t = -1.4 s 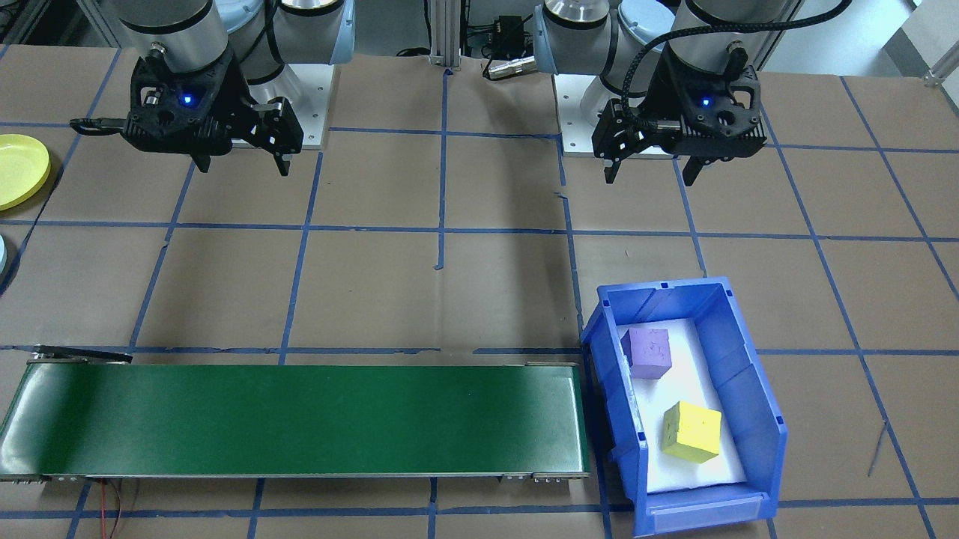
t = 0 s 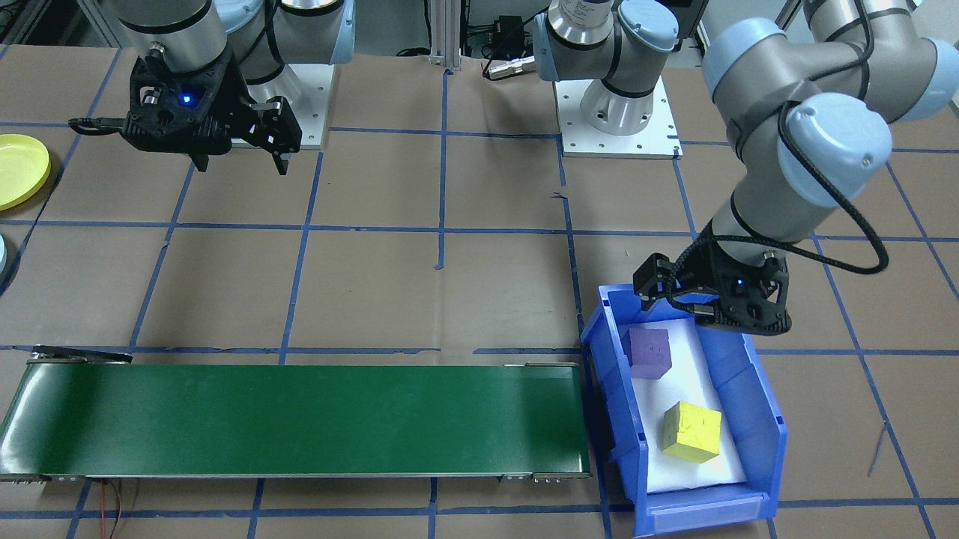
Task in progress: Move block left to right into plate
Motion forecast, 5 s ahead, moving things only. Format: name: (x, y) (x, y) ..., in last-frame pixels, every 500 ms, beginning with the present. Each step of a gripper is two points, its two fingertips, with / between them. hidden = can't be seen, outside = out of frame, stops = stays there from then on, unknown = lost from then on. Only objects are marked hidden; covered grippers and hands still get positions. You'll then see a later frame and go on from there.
purple block: (647, 352) (647, 352) (647, 352) (647, 352) (647, 352) (647, 352) (647, 352) (647, 352) (645, 353) (631, 356) (617, 359)
robot's left gripper: (715, 325)/(651, 317) (709, 349)/(649, 342) (696, 357)/(641, 351) (684, 360)/(634, 356) (696, 363)/(643, 360) (687, 359)/(636, 356) (683, 359)/(632, 355) (676, 358)/(631, 354) (653, 356)/(641, 354) (689, 351)/(674, 349) (658, 334)/(640, 331)

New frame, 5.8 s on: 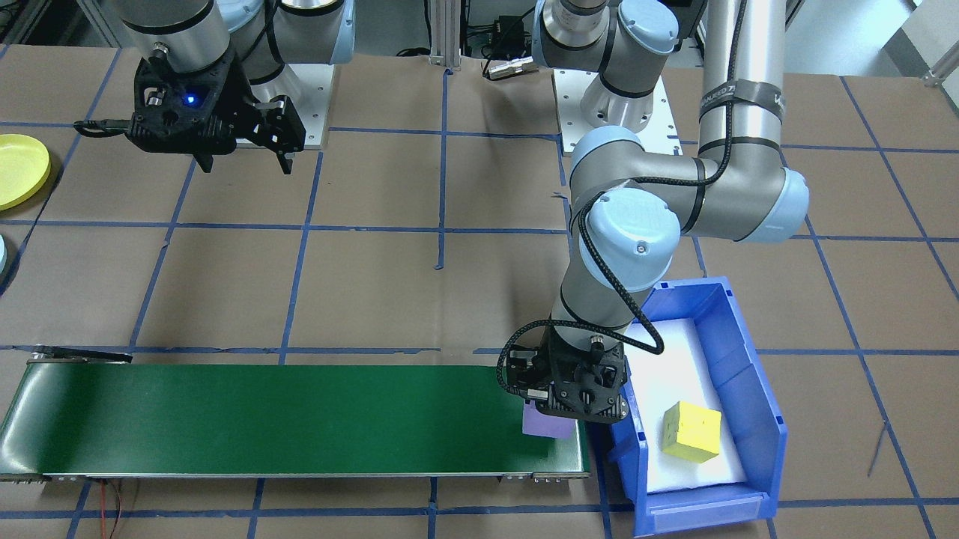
purple block: (548, 413) (532, 416) (516, 419) (492, 419) (468, 419) (443, 419) (422, 419) (400, 419) (374, 420) (348, 421) (322, 422)
yellow block: (691, 431) (691, 431) (691, 431) (691, 431) (691, 431) (691, 431) (696, 430) (684, 411) (629, 360) (584, 339) (559, 377)
robot's left gripper: (576, 403)/(524, 396) (578, 404)/(514, 395) (621, 386)/(551, 376) (721, 413)/(653, 399) (734, 430)/(673, 407) (709, 433)/(673, 418) (706, 436)/(680, 426) (723, 395)/(693, 386) (653, 328)/(621, 321) (592, 338)/(560, 334) (564, 385)/(531, 382)
robot's right gripper: (286, 170)/(212, 168) (276, 177)/(201, 179) (273, 182)/(199, 184) (293, 261)/(222, 264) (307, 340)/(239, 339) (325, 391)/(262, 388) (334, 404)/(272, 402) (335, 403)/(274, 401) stops

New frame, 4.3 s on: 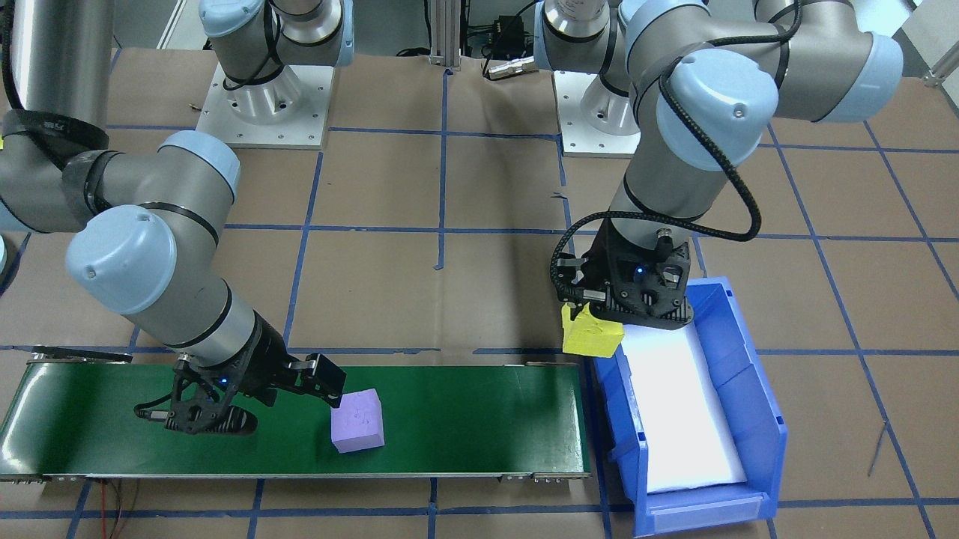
purple block: (357, 421) (331, 421) (305, 422) (188, 405) (69, 388) hidden hidden hidden hidden hidden hidden
yellow block: (592, 326) (567, 365) (542, 403) (523, 406) (504, 407) (483, 407) (460, 407) (437, 407) (414, 407) (391, 407) (368, 407)
robot's left gripper: (606, 324)/(575, 319) (568, 377)/(536, 374) (569, 397)/(518, 392) (573, 403)/(511, 398) (598, 337)/(528, 330) (646, 220)/(570, 216) (696, 175)/(619, 175) (730, 161)/(654, 159) (727, 165)/(652, 161) stops
robot's right gripper: (337, 401)/(277, 399) (339, 402)/(279, 400) (338, 406)/(284, 409) (296, 409)/(272, 415) (137, 399)/(107, 409) outside outside outside outside (20, 300)/outside (141, 356)/(74, 367)

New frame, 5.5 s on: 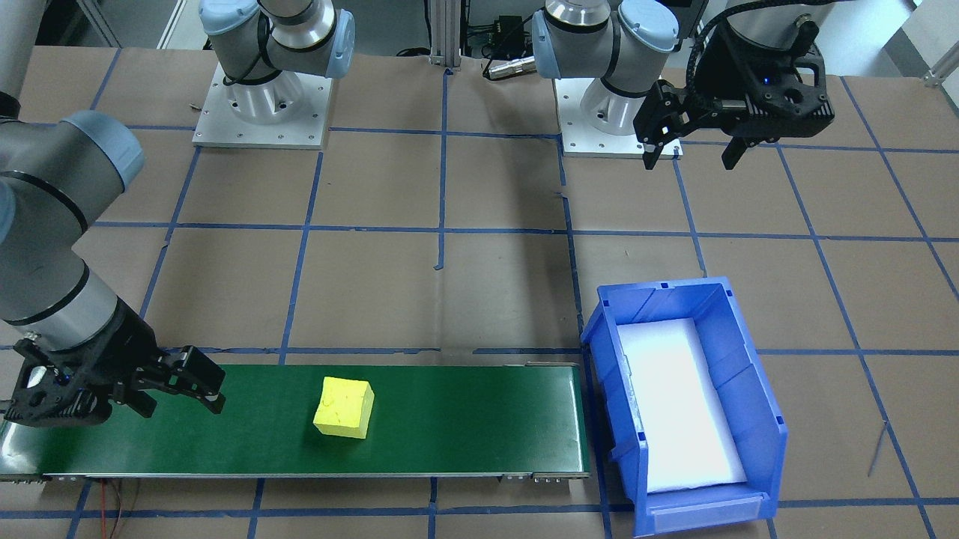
yellow block: (343, 407) (321, 407) (299, 407) (272, 406) (220, 392) (168, 379) hidden hidden hidden (0, 180) (1, 183)
robot's right gripper: (219, 406)/(156, 409) (252, 420)/(196, 420) (268, 419)/(215, 417) (293, 410)/(242, 408) (290, 408)/(273, 408) (213, 387)/(189, 390) (43, 283)/(17, 287) outside outside (2, 165)/outside outside

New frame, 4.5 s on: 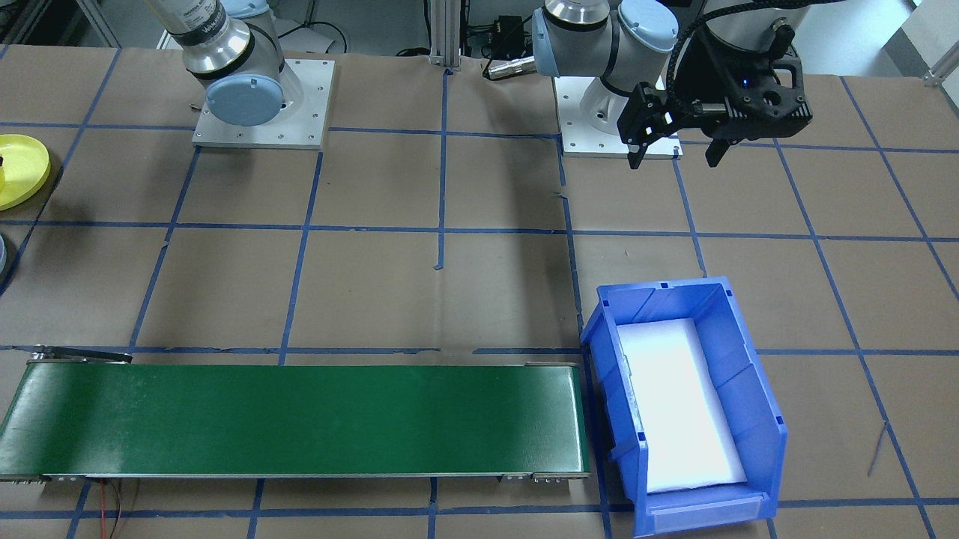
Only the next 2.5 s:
robot's right gripper: (2, 165)/outside outside outside (78, 220)/(6, 223) (214, 199)/(139, 197) (299, 190)/(226, 188)

